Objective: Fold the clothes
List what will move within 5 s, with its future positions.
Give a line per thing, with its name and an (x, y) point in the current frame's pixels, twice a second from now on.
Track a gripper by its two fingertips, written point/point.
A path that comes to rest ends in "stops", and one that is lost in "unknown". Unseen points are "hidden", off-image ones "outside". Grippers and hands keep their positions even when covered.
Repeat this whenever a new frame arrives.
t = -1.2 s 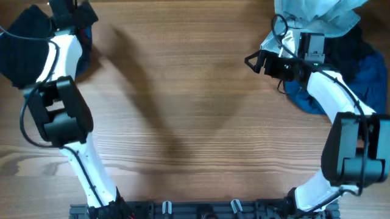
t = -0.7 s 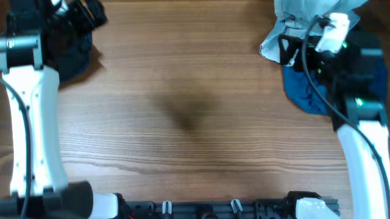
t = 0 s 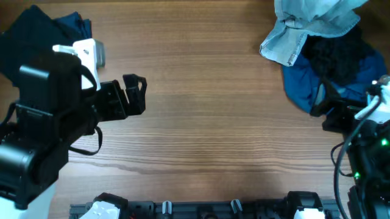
robot's left gripper: (104, 86)/(145, 81) (103, 85)/(144, 80) (103, 73)/(144, 68) (107, 23)/(151, 24) (108, 66)/(148, 66) (74, 84)/(116, 80) (71, 91)/(109, 89) (91, 106)/(123, 106) (104, 118)/(132, 115) stops
robot's right gripper: (322, 79)/(363, 87) (312, 76)/(351, 85) (296, 73)/(330, 82) (279, 87)/(309, 94) (276, 82)/(304, 88) (277, 77)/(305, 84) (277, 77)/(305, 83) (277, 77)/(305, 83) (277, 77)/(305, 83) (277, 77)/(305, 83) (289, 60)/(320, 68)

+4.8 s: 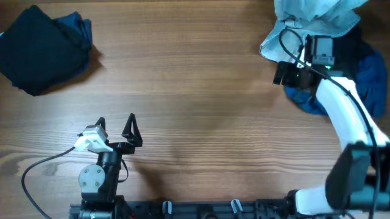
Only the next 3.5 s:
robot's right gripper: (278, 74)/(307, 81) (319, 55)/(359, 65) (311, 71)/(354, 69) (276, 110)/(311, 102) (268, 116)/(299, 110) stops

